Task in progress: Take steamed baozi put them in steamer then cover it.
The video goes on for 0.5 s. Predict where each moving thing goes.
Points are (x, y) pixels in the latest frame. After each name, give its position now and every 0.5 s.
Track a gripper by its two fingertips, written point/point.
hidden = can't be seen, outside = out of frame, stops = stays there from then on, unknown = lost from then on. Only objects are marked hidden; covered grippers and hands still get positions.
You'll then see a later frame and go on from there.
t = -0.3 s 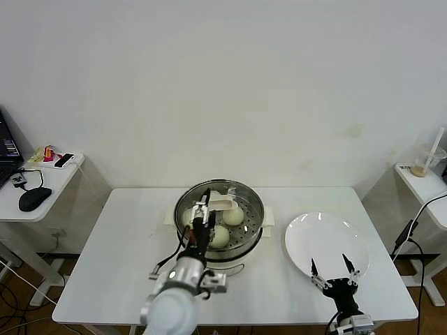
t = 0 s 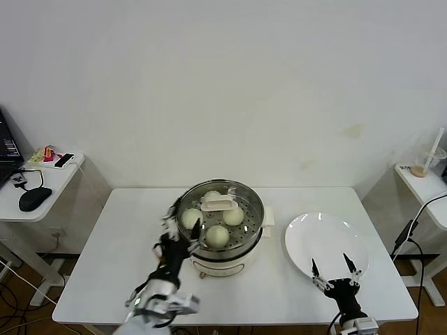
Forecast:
robot's left gripper: (183, 197)/(201, 217) (132, 234)/(167, 242)
robot's right gripper: (343, 255)/(314, 259) (335, 258)/(305, 264)

